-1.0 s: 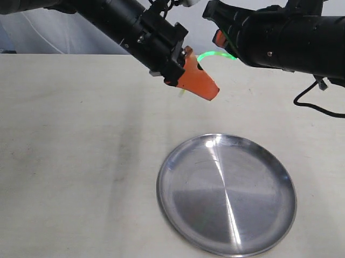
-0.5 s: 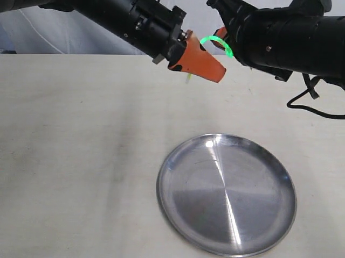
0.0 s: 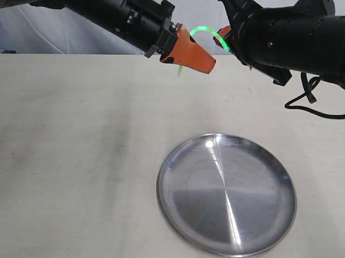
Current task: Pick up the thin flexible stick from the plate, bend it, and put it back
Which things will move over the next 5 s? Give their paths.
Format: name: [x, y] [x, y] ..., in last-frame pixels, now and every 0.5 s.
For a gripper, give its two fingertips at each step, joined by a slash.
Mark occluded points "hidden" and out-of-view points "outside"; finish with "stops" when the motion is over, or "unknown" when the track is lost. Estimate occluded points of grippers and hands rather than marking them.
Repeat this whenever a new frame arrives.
green glow stick: [205, 29] [201, 48] [192, 71] [187, 94] [209, 138] [219, 174] [219, 195] [220, 196] [220, 196] [218, 190] [218, 191]
robot's left gripper: [214, 68]/[214, 68] [194, 83]/[199, 87] [166, 97]/[172, 105] [135, 106]/[148, 121] [97, 105]/[108, 121] [77, 92]/[77, 92] [77, 25]/[77, 25] [43, 124]/[44, 124] [43, 133]/[44, 133] [41, 133]/[41, 133] [40, 133]/[40, 133]
robot's right gripper: [214, 37]/[215, 38] [214, 37]/[215, 38] [205, 56]/[206, 57] [204, 74]/[205, 75] [227, 112]/[228, 113] [227, 140]/[240, 142] [248, 97]/[248, 97] [245, 97]/[245, 97] [291, 58]/[291, 58] outside outside

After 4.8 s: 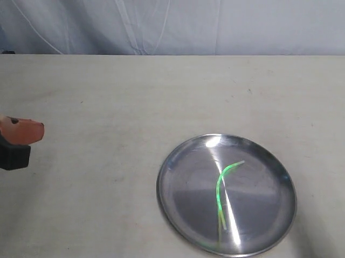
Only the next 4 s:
robot's left gripper: [40, 133]/[40, 133] [39, 133]/[40, 133] [39, 133]/[40, 133] [21, 116]/[22, 116] outside outside outside outside outside

